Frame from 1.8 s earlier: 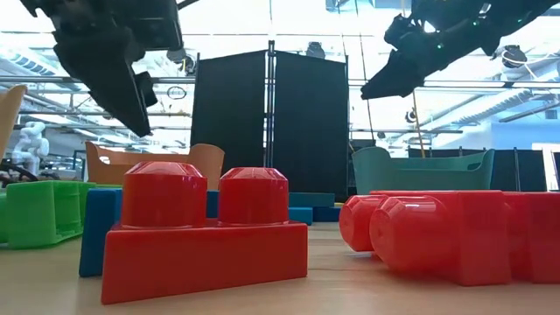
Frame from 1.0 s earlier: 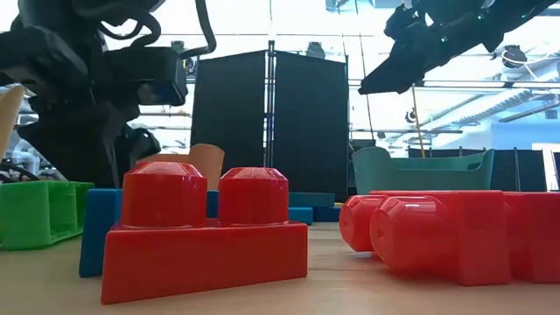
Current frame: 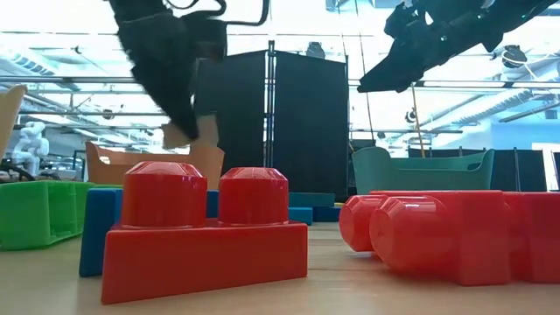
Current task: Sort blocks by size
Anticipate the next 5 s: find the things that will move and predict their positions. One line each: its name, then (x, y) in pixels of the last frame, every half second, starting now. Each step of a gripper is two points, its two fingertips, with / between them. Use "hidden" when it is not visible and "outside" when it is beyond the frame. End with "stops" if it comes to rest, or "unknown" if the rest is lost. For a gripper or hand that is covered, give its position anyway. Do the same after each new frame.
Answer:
natural wooden block: (190, 132) (190, 127) (191, 122) (184, 132) (178, 143) hidden hidden hidden hidden hidden hidden
robot's left gripper: (196, 139)/(196, 138) (210, 108)/(210, 107) (198, 121)/(199, 121) (183, 135)/(185, 135) (180, 147)/(182, 147) (170, 154)/(177, 153) (183, 138)/(189, 136) (200, 126)/(204, 123) (208, 114)/(212, 109) (218, 105)/(221, 103) (202, 107)/(205, 106)
robot's right gripper: (359, 82)/(357, 89) (356, 94)/(354, 101) (350, 97)/(349, 104) (349, 103)/(348, 110) (345, 124)/(344, 129) (344, 122)/(343, 127) (344, 119)/(342, 125) (343, 118)/(341, 124) (343, 118)/(341, 125) (343, 118)/(342, 125) (327, 95)/(325, 95)

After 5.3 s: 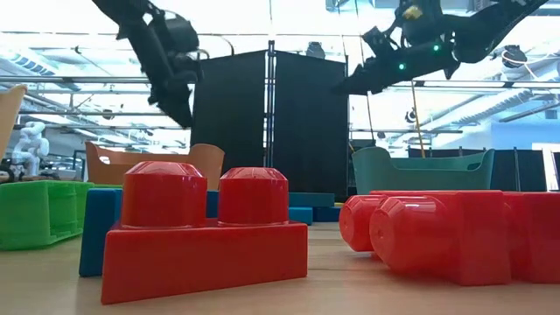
orange plastic bin: (155, 179) (155, 179) (155, 179) (155, 179) (155, 179) (155, 179) (156, 179) (158, 178) (166, 176) (172, 175) (175, 178)
robot's left gripper: (186, 129)/(190, 127) (174, 156)/(178, 155) (164, 154)/(168, 153) (164, 154)/(167, 153) (184, 156)/(192, 153) (182, 173)/(192, 170) (189, 158)/(201, 156) (183, 174)/(197, 172) (181, 186)/(194, 185) (177, 194)/(191, 193) (213, 183)/(225, 179)
robot's right gripper: (327, 90)/(331, 88) (335, 104)/(340, 105) (333, 107)/(336, 108) (326, 88)/(331, 92) (326, 85)/(332, 93) (327, 90)/(333, 97) (328, 92)/(333, 98) (332, 104)/(336, 106) (338, 113)/(342, 112) stops

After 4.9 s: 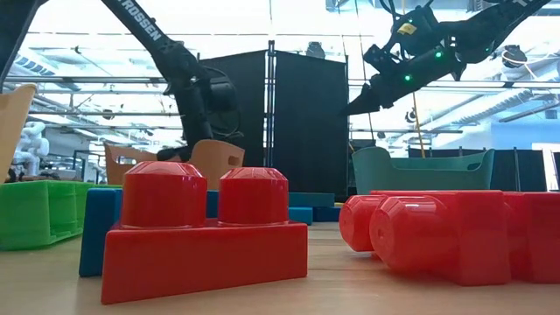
orange plastic bin: (174, 178) (179, 178) (180, 178) (180, 178) (185, 177) (180, 175) (158, 172) (139, 174) (138, 175) (166, 177) (197, 179)
pale yellow plastic bin: (11, 129) (12, 132) (13, 136) (13, 136) (13, 136) (15, 138) (17, 143) stops
robot's left gripper: (205, 185)/(218, 181) (209, 185)/(222, 182) (205, 180)/(217, 176) (210, 179)/(222, 176) (217, 195)/(230, 192) (202, 197)/(214, 195) (179, 184)/(191, 184) (176, 180)/(188, 180) (170, 192)/(183, 192) (218, 187)/(230, 180) (222, 179)/(233, 174)
robot's right gripper: (339, 113)/(342, 112) (340, 116)/(344, 116) (338, 104)/(343, 104) (342, 109)/(347, 110) (342, 109)/(347, 110) (342, 109)/(347, 110) (342, 109)/(347, 110) (340, 99)/(345, 100) stops

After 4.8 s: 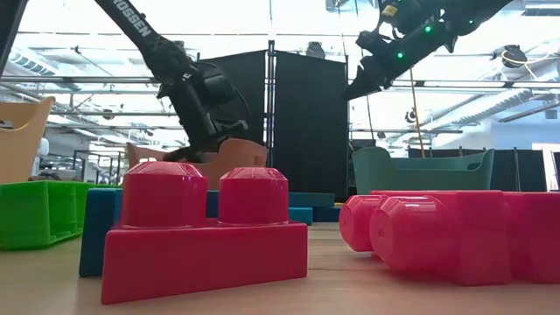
natural wooden block: hidden hidden hidden hidden (237, 142) (269, 113) (280, 99) (288, 88) (288, 89) (296, 89) (352, 100)
robot's left gripper: (217, 181)/(229, 176) (227, 177)/(237, 174) (227, 195)/(236, 193) (228, 194)/(229, 194) (229, 151)/(230, 151) (260, 116)/(261, 115) (272, 103)/(273, 102) (280, 95)/(280, 94) (280, 94)/(281, 92) (279, 92)/(281, 88) (272, 89)/(276, 79)
robot's right gripper: (339, 99)/(344, 99) (339, 99)/(344, 99) (338, 88)/(343, 88) (338, 80)/(343, 81) (341, 85)/(347, 88) (332, 78)/(339, 86) (295, 82)/(307, 88) (277, 69)/(288, 76) (284, 80)/(291, 85) (287, 79)/(292, 82) (352, 88)/(356, 90)

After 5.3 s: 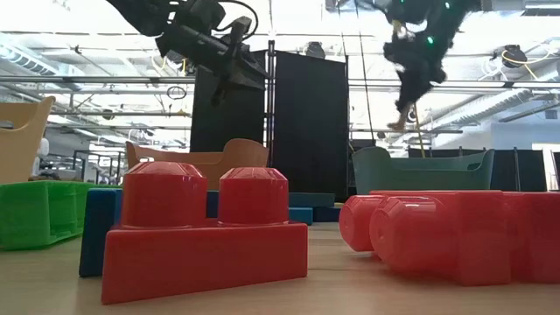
robot's left gripper: (265, 88)/(269, 79) (260, 93)/(264, 84) (263, 95)/(266, 87) (244, 121)/(243, 116) (211, 185)/(203, 186) (221, 189)/(212, 191) (230, 187)/(209, 194) (220, 187)/(200, 195) (221, 190)/(197, 196) (227, 210)/(203, 217) (216, 209)/(205, 210)
robot's right gripper: (397, 111)/(402, 112) (404, 154)/(410, 154) (402, 149)/(414, 148) (379, 84)/(385, 91) (380, 81)/(385, 93) (376, 76)/(382, 90) (374, 72)/(381, 87) (374, 74)/(382, 87) (374, 73)/(381, 86) stops

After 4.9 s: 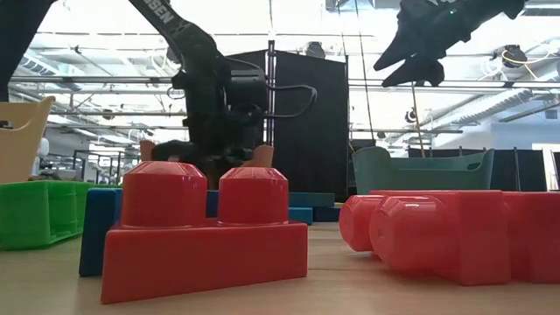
small flat blue block: hidden (213, 179) (218, 153) (220, 131) (210, 146) (206, 159) hidden hidden hidden hidden hidden
small flat yellow block: (324, 208) (324, 208) (324, 208) (324, 208) (324, 208) (324, 208) (324, 208) hidden (309, 168) (307, 130) (297, 115)
robot's left gripper: (214, 212)/(197, 215) (224, 196)/(220, 196) (249, 138)/(248, 137) (237, 125)/(237, 124) (226, 142)/(228, 141) (218, 159)/(221, 159) (218, 158)/(224, 158) (220, 159)/(226, 158) (244, 143)/(250, 134) (283, 100)/(288, 83) (283, 108)/(289, 92)
robot's right gripper: (373, 69)/(381, 84) (373, 68)/(381, 83) (369, 99)/(377, 111) (357, 116)/(359, 126) (351, 147)/(351, 153) (341, 185)/(337, 187) (325, 213)/(319, 210) (327, 214)/(324, 213) (311, 161)/(311, 162) (310, 134)/(313, 133) (299, 115)/(302, 114)

